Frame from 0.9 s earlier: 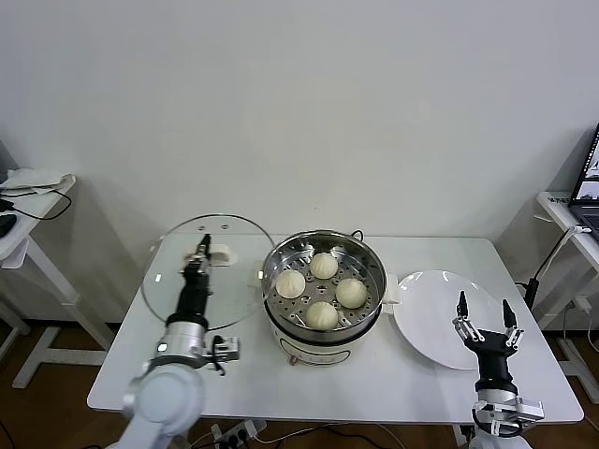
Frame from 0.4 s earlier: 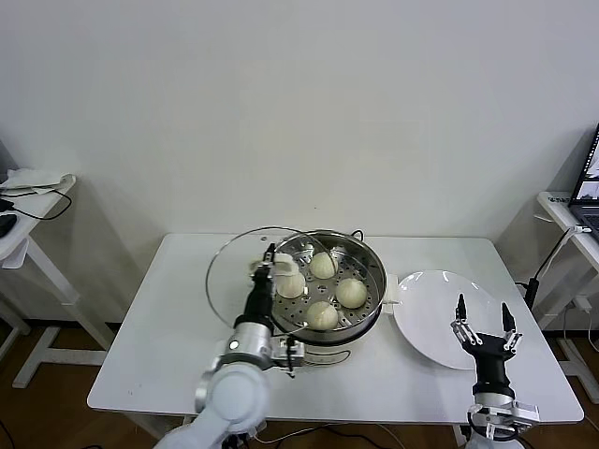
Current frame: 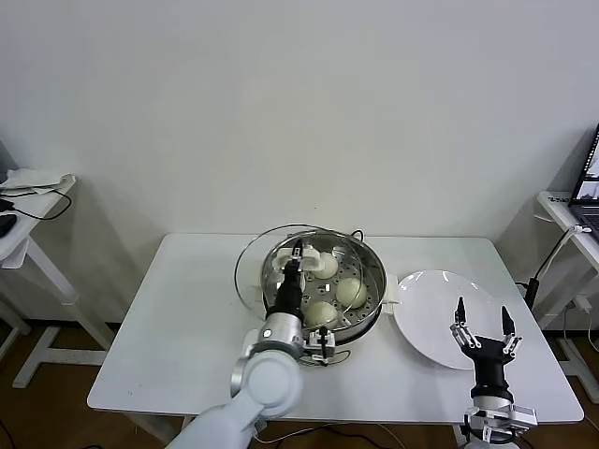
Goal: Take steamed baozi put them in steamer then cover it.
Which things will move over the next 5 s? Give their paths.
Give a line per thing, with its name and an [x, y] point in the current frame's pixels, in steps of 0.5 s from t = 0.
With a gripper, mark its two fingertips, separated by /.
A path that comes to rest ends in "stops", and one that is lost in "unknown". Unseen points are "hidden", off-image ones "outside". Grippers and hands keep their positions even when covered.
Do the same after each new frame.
glass lid with white handle: [299, 275] [316, 270] [324, 274] [324, 278] stops
robot's left gripper: [297, 239]/[297, 243] [315, 233]/[315, 237] [325, 236]/[325, 240] [327, 241]/[327, 245] [326, 241]/[326, 245] [326, 244]/[326, 248] [326, 241]/[326, 253] [319, 242]/[319, 268] [273, 237]/[285, 265] [176, 243]/[218, 262] [145, 273]/[191, 283]
robot's right gripper: [508, 308]/[466, 298] [506, 310]/[464, 301] [504, 309]/[462, 300] [503, 308]/[461, 299] [499, 308]/[457, 300] [496, 307]/[454, 299] [494, 305]/[452, 298] [493, 304]/[451, 297] [493, 301]/[452, 295] [501, 290]/[459, 284] [502, 282]/[459, 277]

